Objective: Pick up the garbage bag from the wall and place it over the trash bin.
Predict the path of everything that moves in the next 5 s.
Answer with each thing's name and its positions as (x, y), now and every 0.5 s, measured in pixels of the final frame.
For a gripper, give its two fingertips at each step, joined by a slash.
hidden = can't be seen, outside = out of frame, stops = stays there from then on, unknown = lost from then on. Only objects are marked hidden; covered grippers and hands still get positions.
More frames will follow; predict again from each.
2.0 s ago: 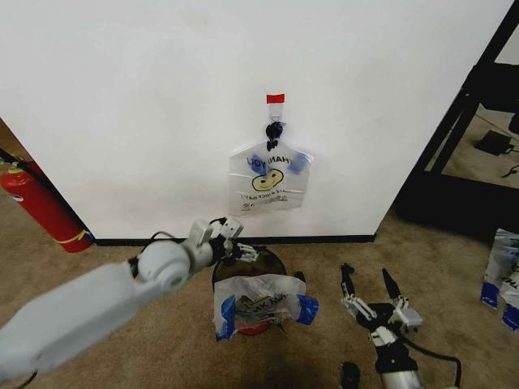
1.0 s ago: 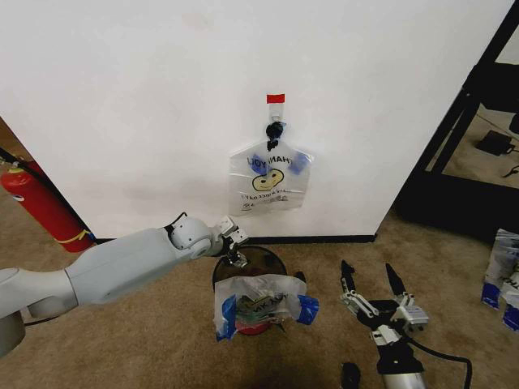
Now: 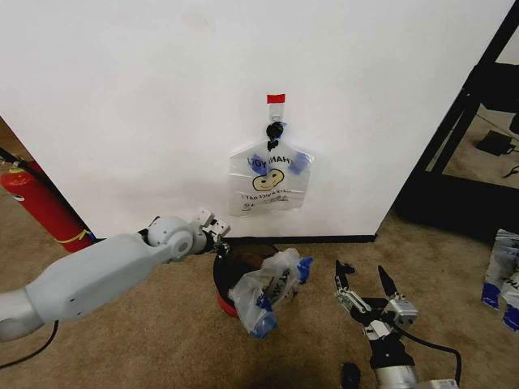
clear plastic bag with blue handles: (268, 289) (269, 286) (277, 279) (283, 279) (281, 285) (277, 287) stops
red and black trash bin: (247, 281) (246, 281) (252, 285) (257, 286) (256, 289) (253, 290) stops
robot's left gripper: (230, 247)/(231, 247) (225, 253)/(226, 253) (222, 261)/(224, 261) (230, 269)/(231, 269) (227, 273)/(229, 273) (214, 271)/(229, 270) (195, 265)/(224, 265) (221, 277)/(253, 285) (216, 267)/(249, 275) (217, 265)/(249, 274) (220, 268)/(252, 277)
robot's right gripper: (378, 267)/(341, 264) (383, 272)/(347, 266) (391, 279)/(354, 270) (393, 282)/(355, 274) (390, 282)/(353, 275) (394, 279)/(355, 273) (379, 281)/(341, 280) (362, 261)/(330, 269) (320, 258)/(294, 269) (310, 268)/(287, 276) (300, 268)/(277, 274)

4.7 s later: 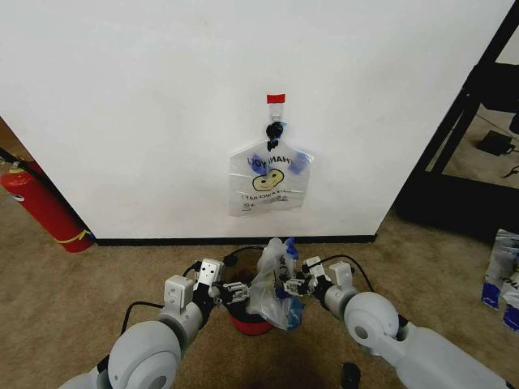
clear plastic bag with blue handles: (275, 286) (275, 286) (275, 286) (276, 286) (277, 286) (277, 286) (278, 286) (286, 280) (292, 278) (296, 279) (298, 279)
red and black trash bin: (251, 290) (251, 290) (251, 290) (251, 290) (253, 290) (254, 291) (255, 291) (261, 280) (266, 274) (271, 275) (272, 274)
robot's left gripper: (218, 266)/(251, 275) (221, 268)/(253, 278) (223, 271)/(255, 281) (227, 272)/(259, 283) (227, 272)/(259, 283) (228, 272)/(260, 283) (227, 270)/(260, 282) (238, 236)/(271, 252) (281, 215)/(309, 237) (308, 227)/(333, 250) (304, 228)/(322, 243)
robot's right gripper: (304, 268)/(282, 276) (298, 269)/(276, 275) (299, 271)/(277, 275) (302, 267)/(279, 270) (298, 271)/(276, 274) (286, 272)/(279, 273) (282, 272)/(282, 272) (298, 257)/(298, 257) (304, 261)/(304, 261) (308, 261)/(308, 261) (309, 260)/(309, 260)

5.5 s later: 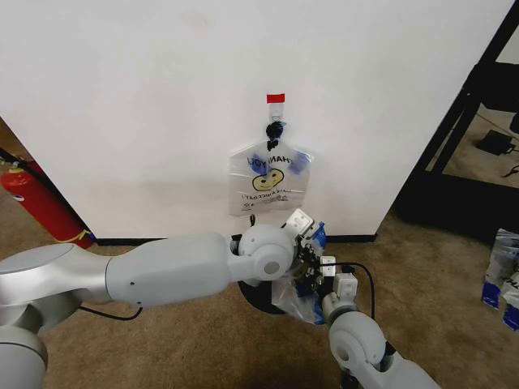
clear plastic bag with blue handles: (298, 276) (295, 270) (292, 265) (282, 260) (271, 257) (265, 258) (260, 260) (260, 261) (266, 262) stops
red and black trash bin: (272, 273) (271, 272) (270, 272) (267, 273) (263, 270) (262, 268) (260, 266) (262, 265) (266, 265) stops
robot's left gripper: (302, 240)/(310, 246) (298, 238)/(303, 241) (269, 221)/(274, 224) (251, 212)/(255, 214) (231, 213)/(236, 215) (211, 226)/(216, 228) (202, 246)/(213, 251) (188, 226)/(214, 240) (243, 228)/(273, 250) (260, 242)/(284, 263) (262, 258)/(281, 277)
robot's right gripper: (310, 259)/(310, 259) (310, 259)/(310, 259) (307, 259)/(307, 259) (303, 259)/(303, 259) (299, 255)/(299, 255) (297, 253)/(297, 253) (292, 248)/(292, 248) (297, 252)/(296, 252) (300, 252)/(299, 252) stops

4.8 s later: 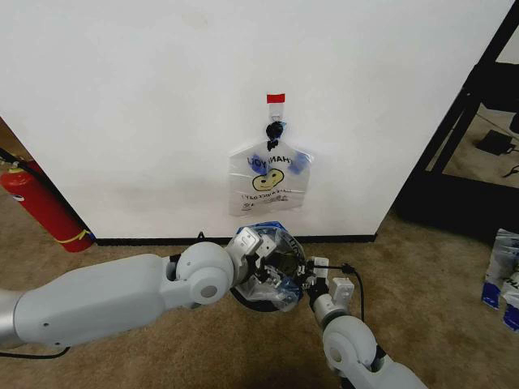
clear plastic bag with blue handles: (265, 266) (266, 264) (267, 261) (267, 259) (267, 261) (266, 263) (269, 261) (280, 263) stops
red and black trash bin: (264, 269) (267, 267) (268, 263) (268, 260) (269, 260) (270, 262) (273, 261) (284, 263) stops
robot's left gripper: (259, 252)/(282, 273) (264, 265)/(275, 277) (267, 272)/(267, 273) (255, 292)/(255, 292) (245, 307)/(245, 307) (242, 306)/(242, 306) (228, 294)/(236, 301) (218, 268)/(244, 288) (223, 258)/(245, 272) (236, 264)/(244, 270) (232, 264)/(253, 273)
robot's right gripper: (298, 256)/(298, 256) (300, 255)/(300, 255) (301, 253)/(301, 253) (303, 251)/(303, 251) (304, 255)/(303, 255) (302, 258)/(302, 258) (304, 257)/(303, 257) (318, 260)/(318, 260) stops

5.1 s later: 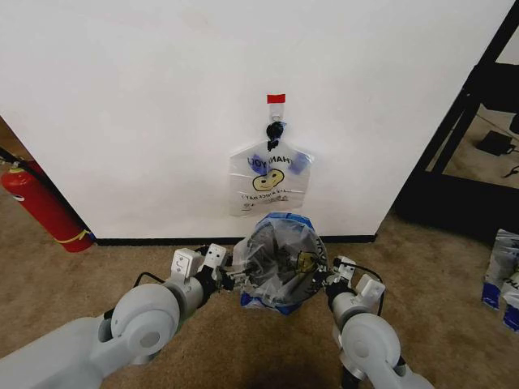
clear plastic bag with blue handles: (281, 263) (279, 263) (277, 262) (274, 260) (272, 260) (272, 262) (264, 267) stops
red and black trash bin: (285, 263) (283, 262) (280, 261) (277, 260) (274, 259) (276, 261) (269, 266) stops
robot's left gripper: (228, 261)/(251, 270) (234, 263)/(246, 268) (242, 265)/(242, 265) (236, 258)/(236, 259) (232, 260)/(233, 260) (224, 253)/(234, 258) (238, 221)/(264, 235) (265, 204)/(292, 212) (256, 205)/(280, 212) (257, 213)/(272, 218) (263, 216)/(264, 216)
robot's right gripper: (318, 260)/(318, 260) (318, 259)/(318, 259) (315, 258)/(315, 258) (313, 258)/(313, 258) (308, 256)/(308, 256) (311, 258)/(311, 258) (304, 259)/(304, 259) stops

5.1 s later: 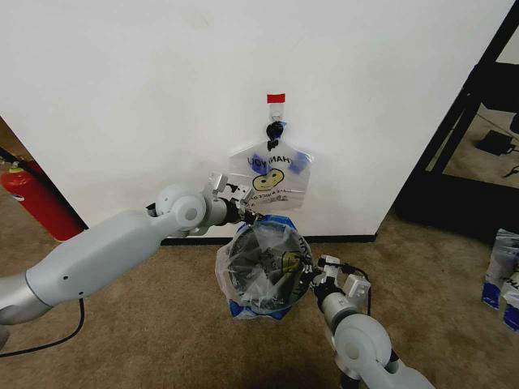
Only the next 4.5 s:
clear plastic bag with blue handles: (264, 267) (260, 269) (261, 276) (260, 274) (262, 268) (266, 266) (271, 265) (276, 264) (273, 265) (271, 266)
robot's left gripper: (264, 216)/(264, 216) (265, 215)/(265, 215) (259, 228)/(259, 228) (257, 224)/(259, 225) (242, 200)/(256, 210) (263, 229)/(281, 241) (274, 253)/(275, 254) (271, 267)/(271, 267) (269, 268)/(269, 268) (274, 265)/(274, 265)
robot's right gripper: (303, 257)/(303, 257) (299, 259)/(299, 259) (298, 259)/(298, 259) (297, 258)/(297, 258) (295, 258)/(295, 258) (317, 260)/(316, 260) (312, 259)/(312, 259) (311, 258)/(311, 258) (309, 257)/(309, 257) (307, 258)/(307, 258)

